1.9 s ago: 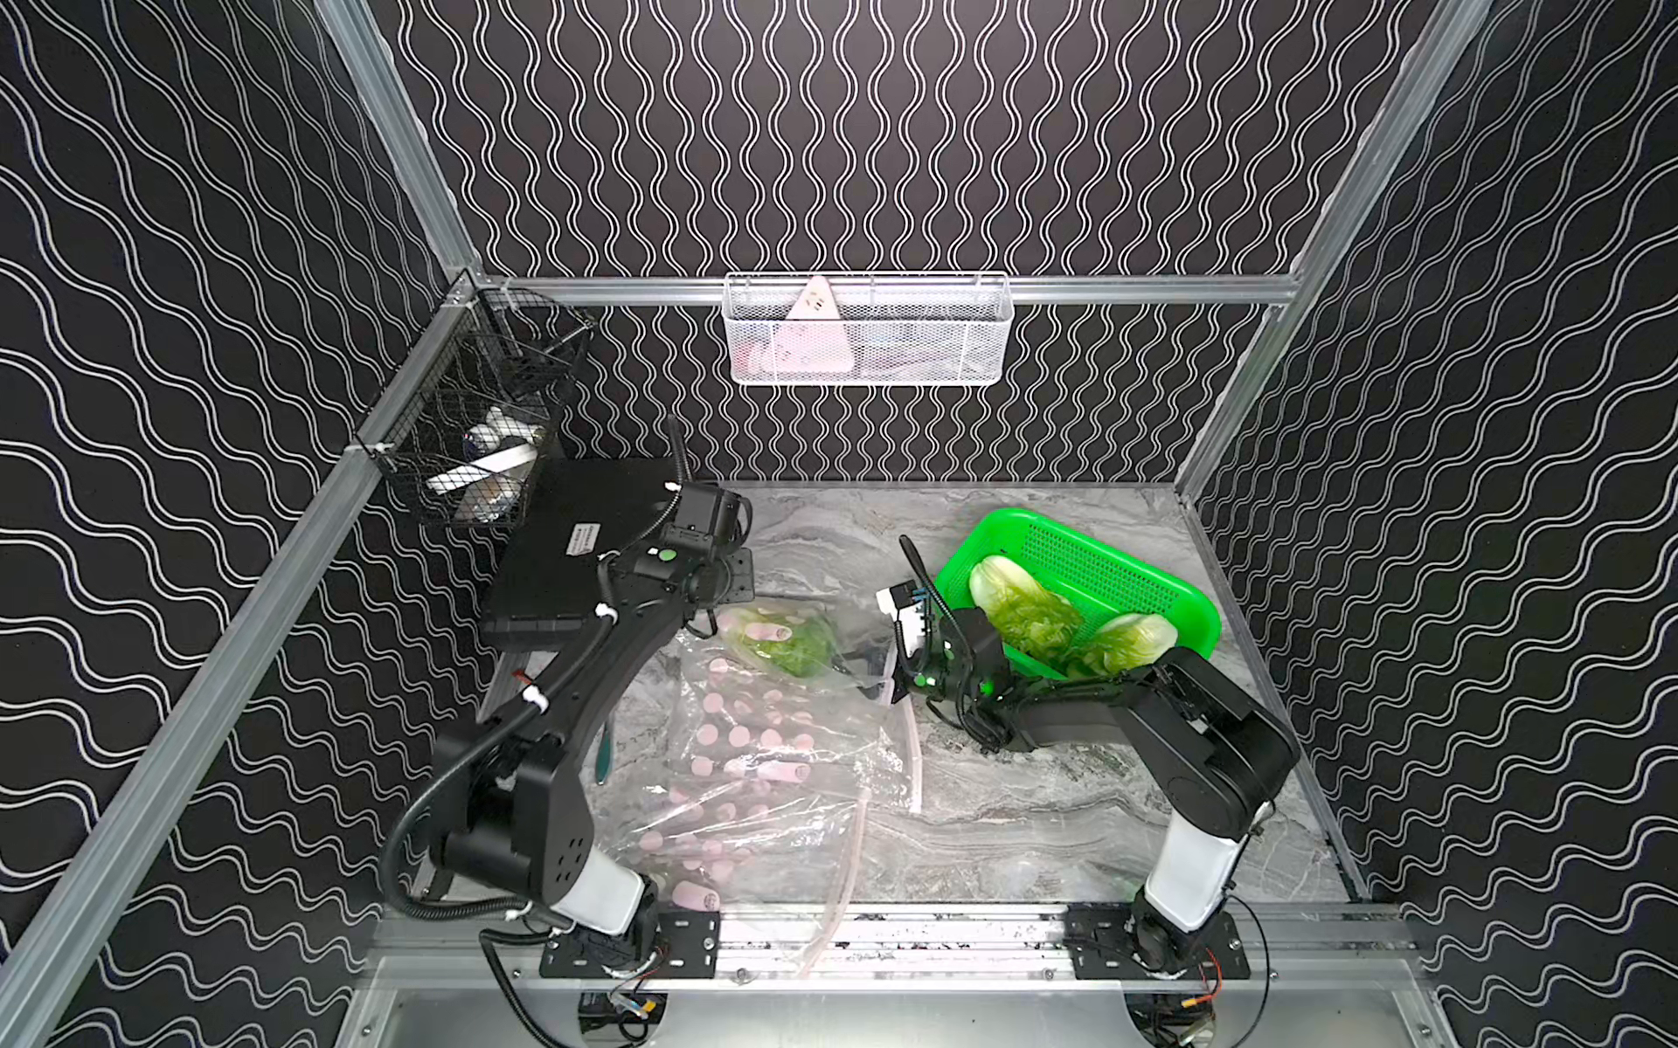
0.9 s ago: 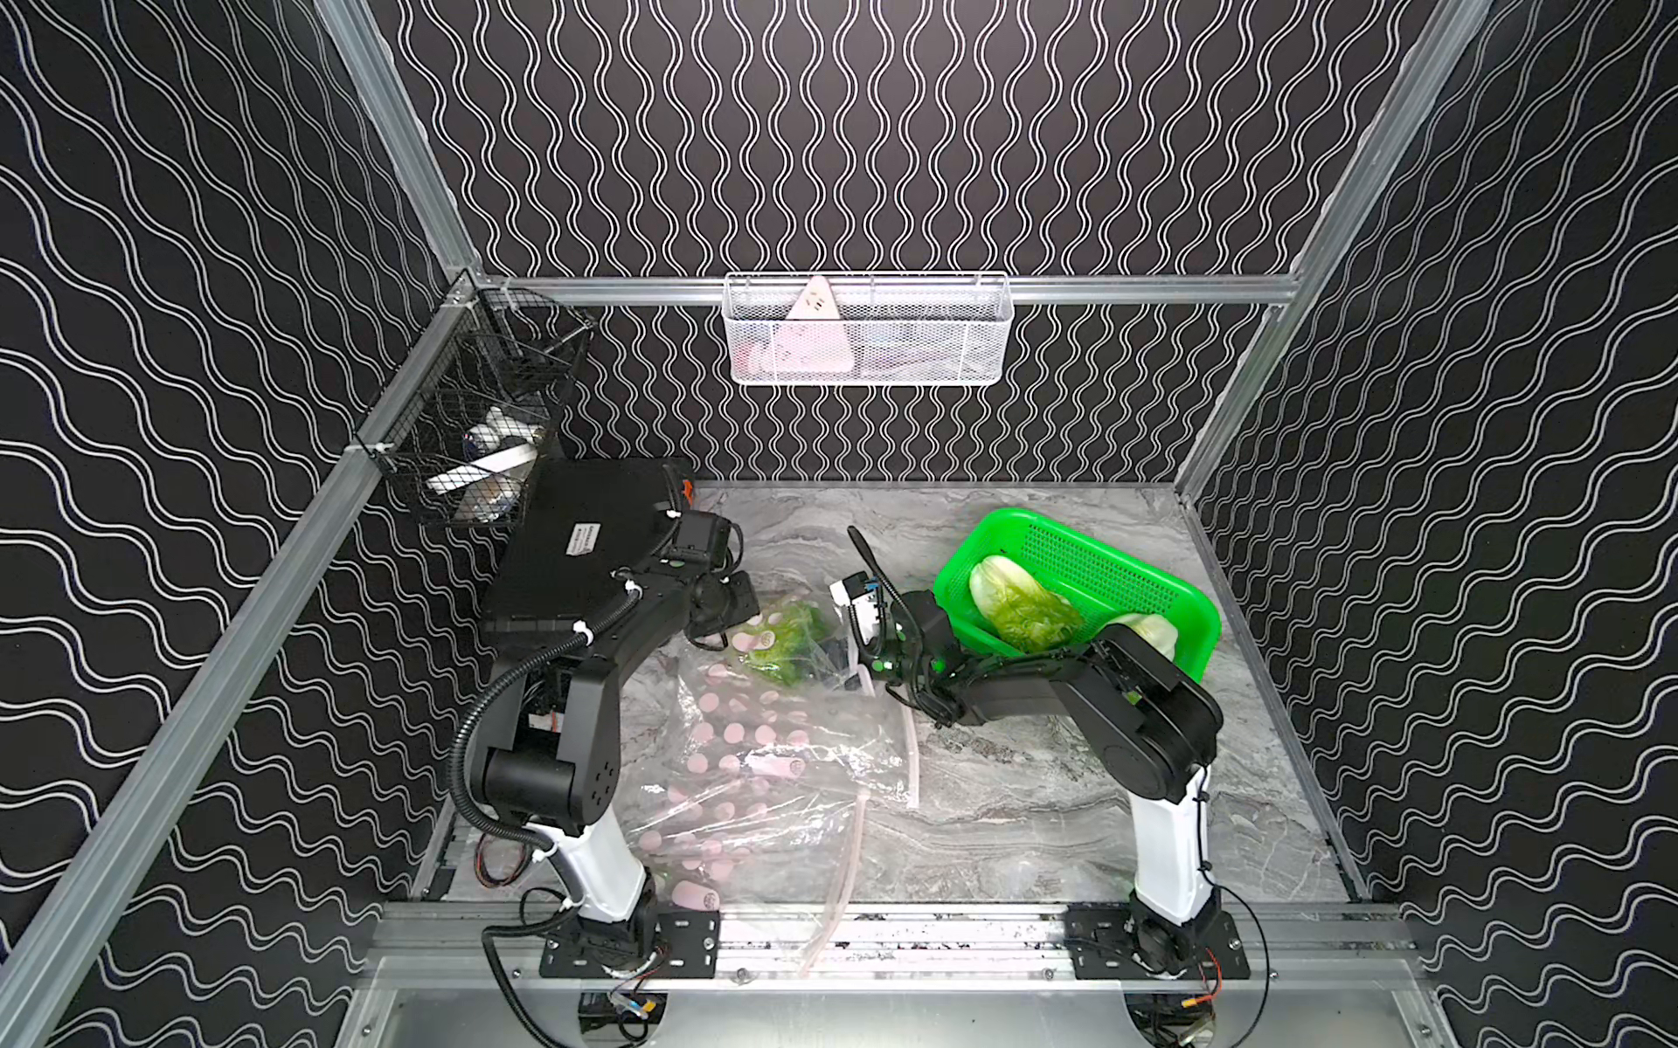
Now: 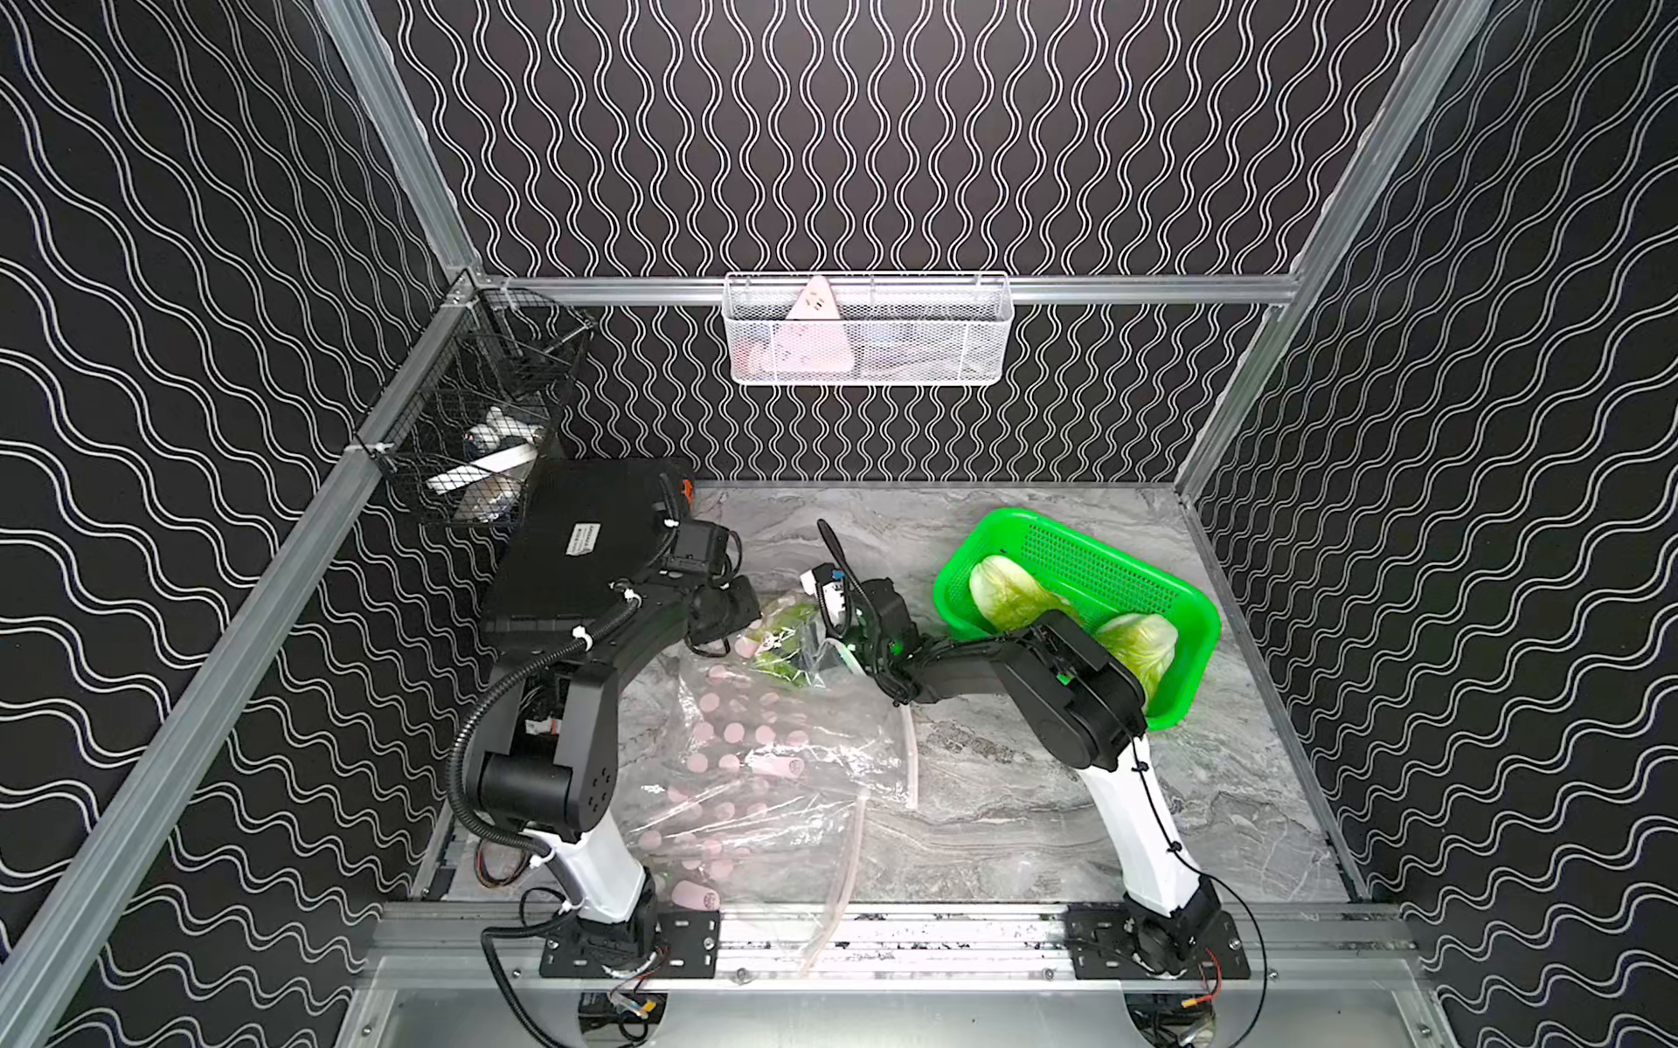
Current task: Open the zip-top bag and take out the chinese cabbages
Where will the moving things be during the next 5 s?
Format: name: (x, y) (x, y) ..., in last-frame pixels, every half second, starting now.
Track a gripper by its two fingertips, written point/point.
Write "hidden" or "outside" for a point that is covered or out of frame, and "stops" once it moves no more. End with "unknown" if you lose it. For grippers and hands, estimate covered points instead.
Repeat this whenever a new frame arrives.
chinese cabbage: (784, 637) (782, 628) (836, 582) (844, 587) (852, 584) (881, 582) (889, 566) (918, 605) (964, 600) (995, 601) (1011, 606)
clear zip-top bag with pink dots: (787, 637) (787, 628) (829, 587) (844, 592) (849, 589) (836, 587) (800, 566) (779, 571) (754, 590) (751, 599) (771, 598)
robot's left gripper: (741, 620)/(751, 615) (704, 614)/(760, 588) (701, 588)/(752, 557) (777, 626)/(794, 587) (785, 583)/(786, 581) (739, 588)/(740, 587) (702, 574)/(703, 573) (675, 572)/(676, 571) (654, 576)/(655, 575) (630, 598)/(690, 568) (676, 576)/(734, 558)
robot's right gripper: (764, 642)/(781, 639) (773, 639)/(775, 639) (838, 591)/(839, 591) (849, 598)/(851, 598) (863, 594)/(864, 595) (897, 585)/(897, 587) (898, 573)/(899, 575) (925, 614)/(927, 614) (959, 619)/(962, 619) (989, 595)/(992, 596) (1004, 616)/(1008, 617)

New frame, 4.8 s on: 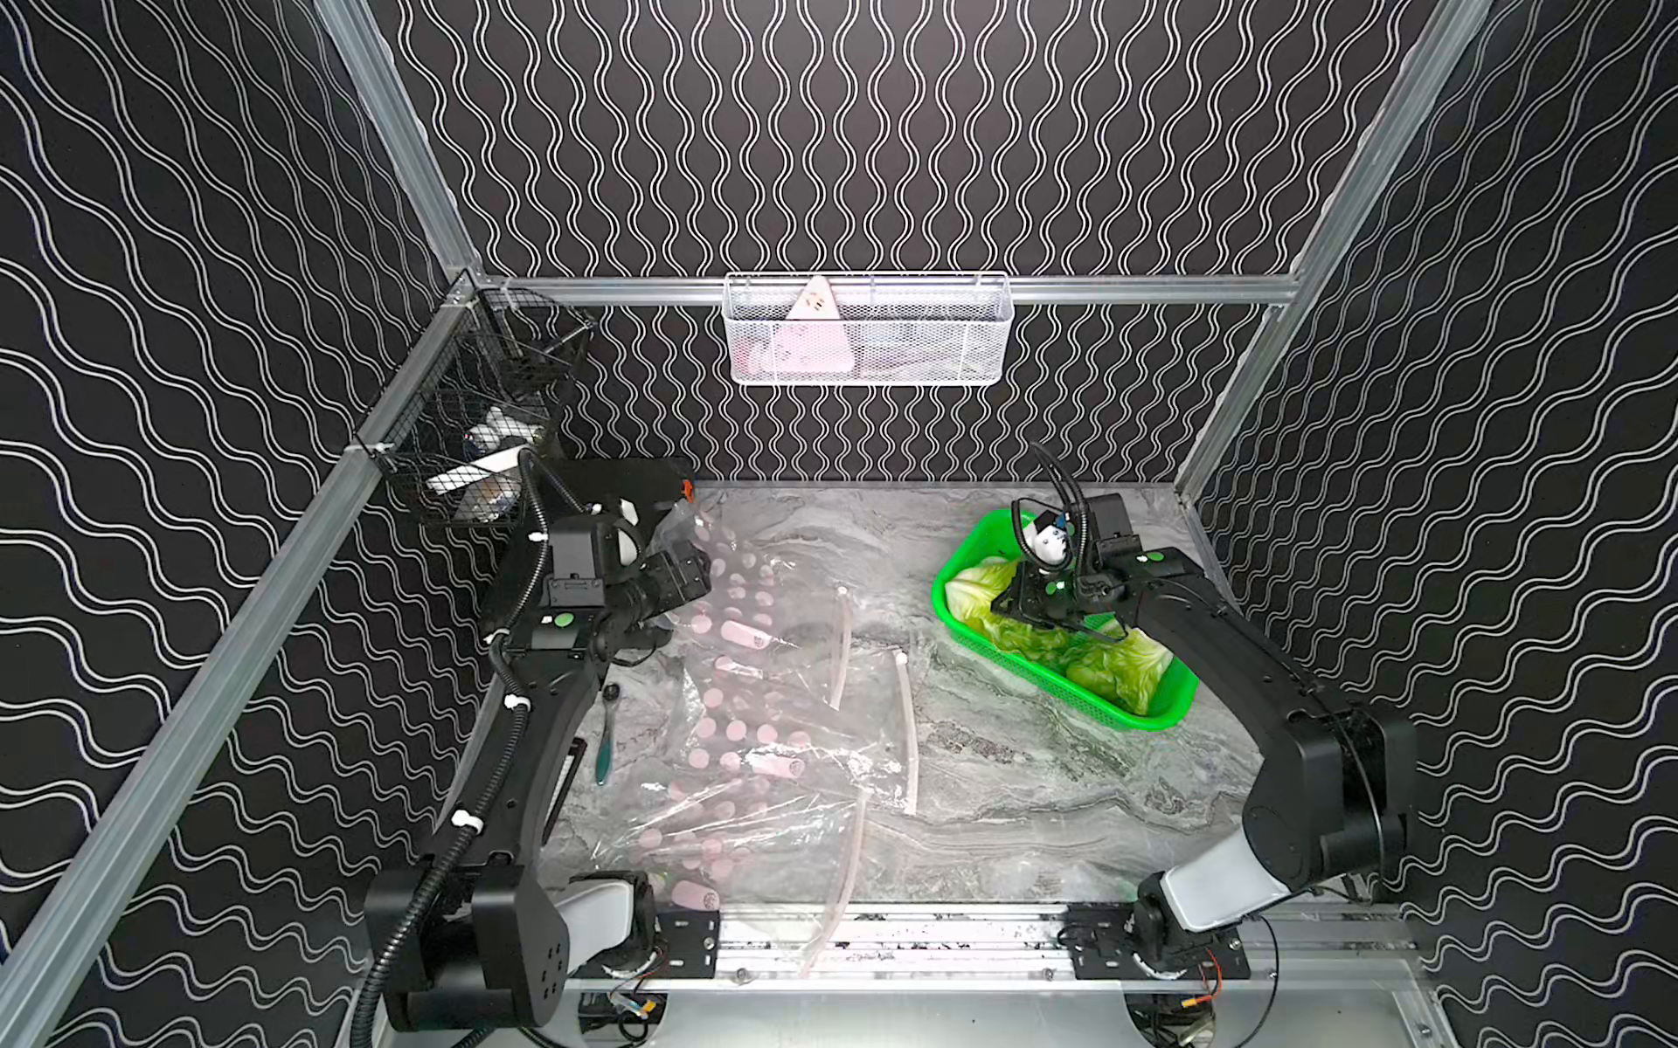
chinese cabbage: (1051, 608) (1051, 602) (1048, 596) (1042, 589) (1035, 582) stops
clear zip-top bag with pink dots: (758, 600) (791, 596) (808, 596) stops
clear zip-top bag with pink dots: (794, 726) (815, 720) (824, 717) stops
robot's left gripper: (649, 583)/(708, 558) (705, 567)/(766, 558) (681, 573)/(749, 567) (694, 577)/(760, 570) (701, 572)/(766, 565) (697, 567)/(763, 561) (695, 572)/(761, 564) (700, 575)/(765, 568) (664, 540)/(736, 546) (619, 588)/(692, 576) (626, 624)/(694, 613)
robot's right gripper: (994, 607)/(997, 608) (1017, 613)/(1021, 614) (1000, 611)/(1003, 612) (987, 626)/(990, 627) (985, 620)/(1022, 627) (1015, 591)/(1050, 596) (997, 616)/(1009, 621) (1001, 596)/(1022, 603) (1046, 576)/(1109, 577) (1087, 607)/(1157, 615) (1074, 618)/(1139, 628)

